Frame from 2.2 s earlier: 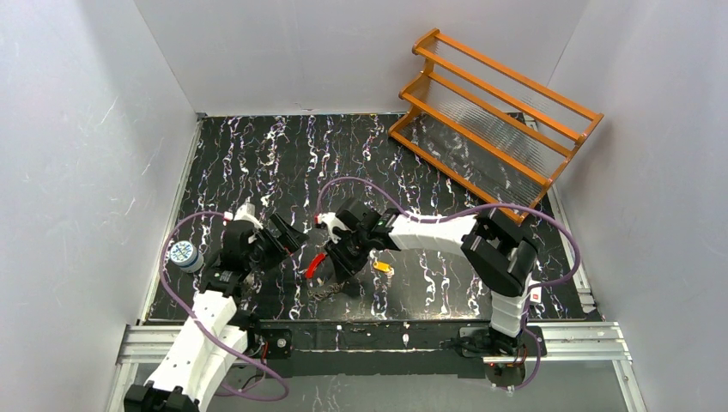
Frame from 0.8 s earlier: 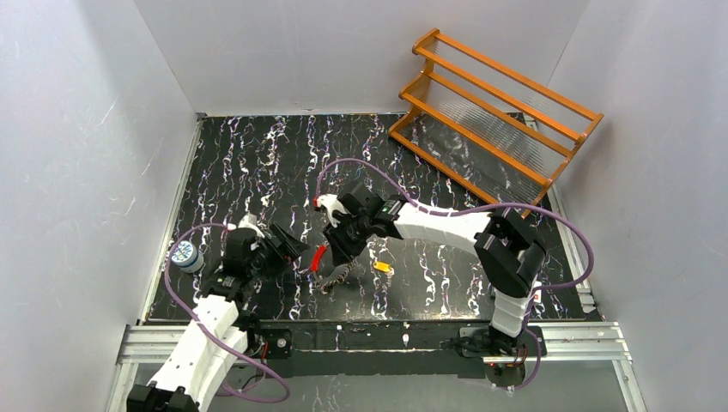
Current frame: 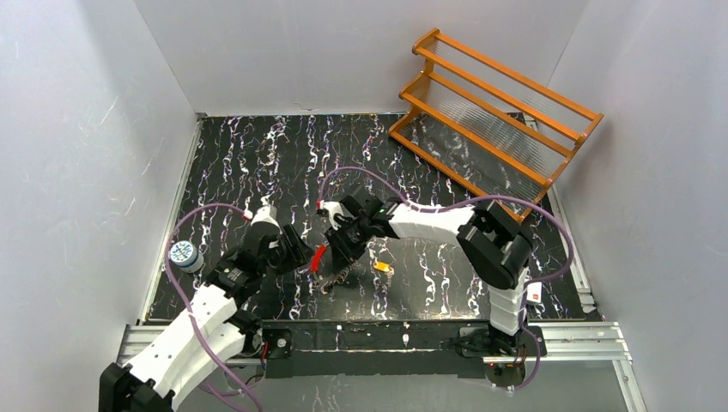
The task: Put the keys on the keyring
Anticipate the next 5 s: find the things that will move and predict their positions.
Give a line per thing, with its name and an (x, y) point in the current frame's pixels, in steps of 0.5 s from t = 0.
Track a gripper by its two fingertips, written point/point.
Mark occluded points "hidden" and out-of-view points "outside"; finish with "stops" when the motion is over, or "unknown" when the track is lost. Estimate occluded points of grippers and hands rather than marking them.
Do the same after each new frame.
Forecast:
large metal keyring with red grip: (329, 265) (326, 267) (326, 267) (326, 267) (326, 267) (326, 267) (326, 267) (326, 267) (328, 261) (330, 252) (333, 243)
robot's right gripper: (332, 272)/(335, 269) (325, 282)/(327, 280) (323, 281)/(325, 278) (328, 283)/(331, 279) (328, 283)/(331, 280) (322, 282)/(326, 278) (328, 288)/(332, 285) (329, 288)/(334, 285) (324, 287)/(331, 283) (340, 260)/(346, 257) (357, 247)/(364, 245)

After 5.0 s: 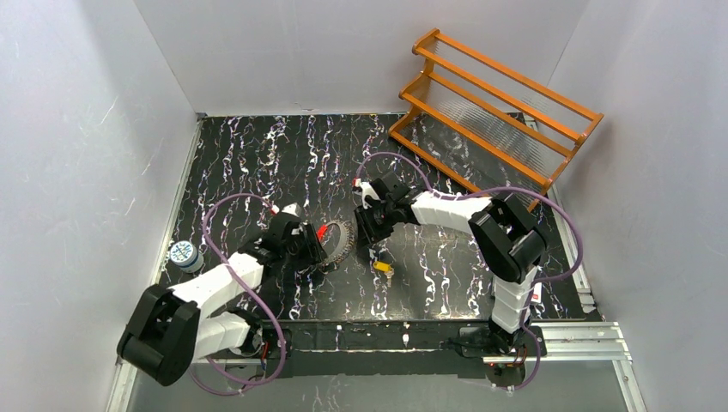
large metal keyring with red grip: (333, 242) (339, 237) (340, 238) (339, 238) (338, 237) (338, 237) (338, 237) (344, 243) (355, 249) (349, 259) (347, 263)
robot's left gripper: (315, 261)/(327, 256) (336, 257)/(341, 254) (322, 249)/(333, 244) (308, 251)/(321, 245) (308, 251)/(321, 246) (309, 252)/(322, 246) (309, 251)/(323, 246) (308, 234)/(322, 232) (319, 214)/(331, 222) (340, 226)/(345, 235) (348, 236)/(350, 240)
robot's right gripper: (357, 248)/(363, 245) (351, 253)/(357, 250) (348, 253)/(355, 253) (345, 261)/(352, 262) (347, 257)/(351, 258) (343, 256)/(348, 257) (344, 257)/(344, 257) (347, 236)/(347, 236) (362, 225)/(362, 225) (355, 235)/(355, 235) (353, 237)/(353, 237)

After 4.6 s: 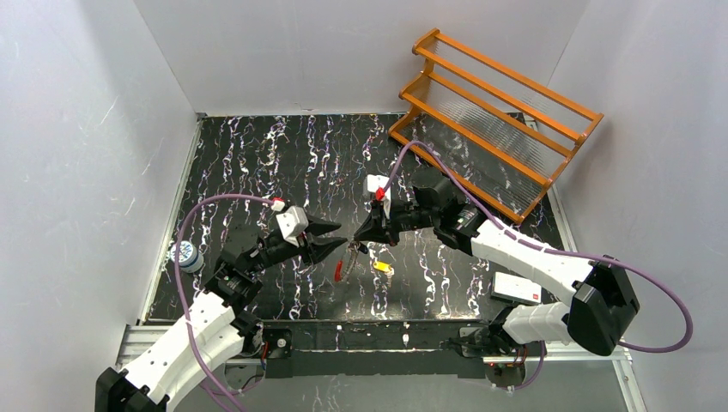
large metal keyring with red grip: (347, 262) (347, 263) (350, 263) (347, 261) (343, 259) (348, 271) (350, 273) (351, 276) (352, 277) (352, 278) (355, 283)
robot's left gripper: (342, 228)/(346, 237) (350, 238)/(351, 241) (351, 241)/(351, 241) (340, 242)/(340, 242) (340, 240)/(340, 240) (345, 250)/(345, 250) (352, 252)/(352, 252) (353, 255)/(353, 255) (354, 257)/(354, 257) (354, 257)/(354, 257) (346, 248)/(351, 258)
robot's right gripper: (354, 236)/(354, 236) (353, 237)/(353, 237) (354, 242)/(354, 233) (363, 243)/(365, 218) (356, 242)/(357, 221) (359, 245)/(360, 234) (362, 250)/(363, 243) (355, 262)/(355, 251) (353, 254)/(353, 252) (352, 255)/(352, 252) (353, 258)/(353, 258)

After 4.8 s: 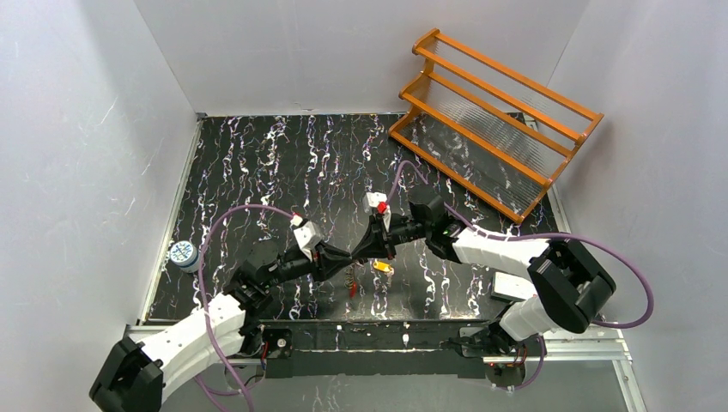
large metal keyring with red grip: (353, 280) (360, 291) (367, 300) (369, 303) (372, 301) (376, 302) (376, 300) (375, 296) (374, 293) (366, 283) (356, 277)
robot's left gripper: (351, 257)/(353, 260) (339, 241)/(344, 250) (345, 252)/(348, 260) (356, 262)/(358, 270) (363, 273)/(364, 278) (364, 280)/(365, 285) (364, 280)/(365, 286) (368, 280)/(369, 284) (366, 279)/(366, 279) (356, 269)/(356, 269) (349, 265)/(349, 265)
robot's right gripper: (352, 256)/(352, 256) (356, 255)/(356, 255) (368, 284)/(368, 284) (369, 281)/(369, 281) (368, 279)/(368, 279) (368, 278)/(368, 278) (368, 277)/(368, 277) (367, 276)/(367, 276) (368, 276)/(366, 268) (372, 267)/(374, 234) (373, 272)/(374, 240)

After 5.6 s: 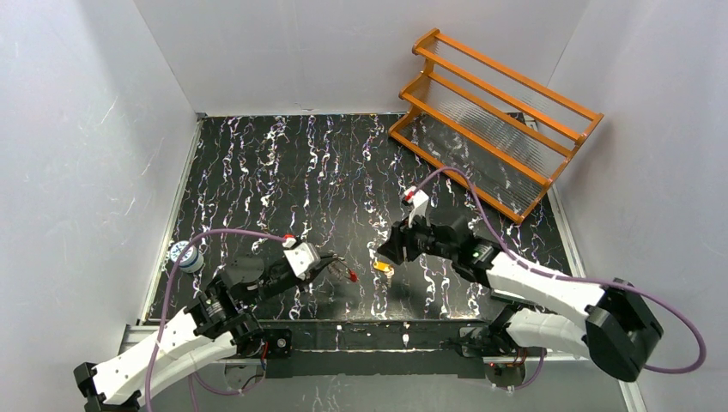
robot's right gripper: (377, 249)/(389, 240) (393, 263)/(403, 260) (389, 270)/(393, 269) (391, 269)/(392, 269) (389, 265)/(398, 261) (386, 268)/(390, 267) (387, 271)/(392, 270) (394, 265)/(402, 264) (397, 270)/(406, 267) (393, 263)/(398, 252) (394, 281)/(396, 270)

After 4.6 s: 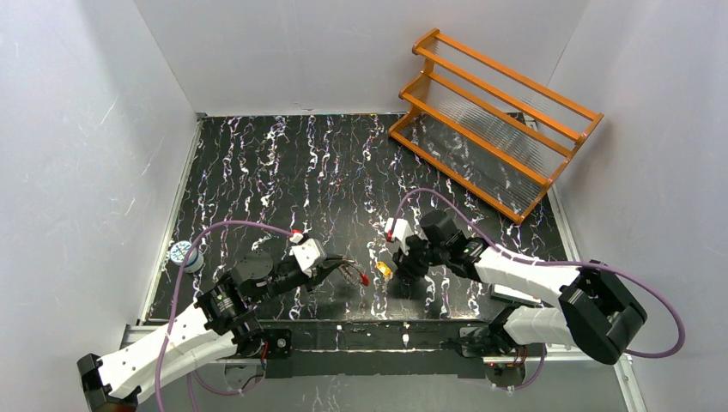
key with yellow tag: (384, 271) (386, 271) (386, 271) (385, 266) (383, 255) (374, 259) (356, 265) stops
robot's right gripper: (395, 272)/(399, 260) (394, 281)/(395, 270) (392, 273)/(392, 269) (392, 264)/(392, 264) (386, 245)/(386, 245) (376, 257)/(376, 257) (358, 261)/(358, 261) stops

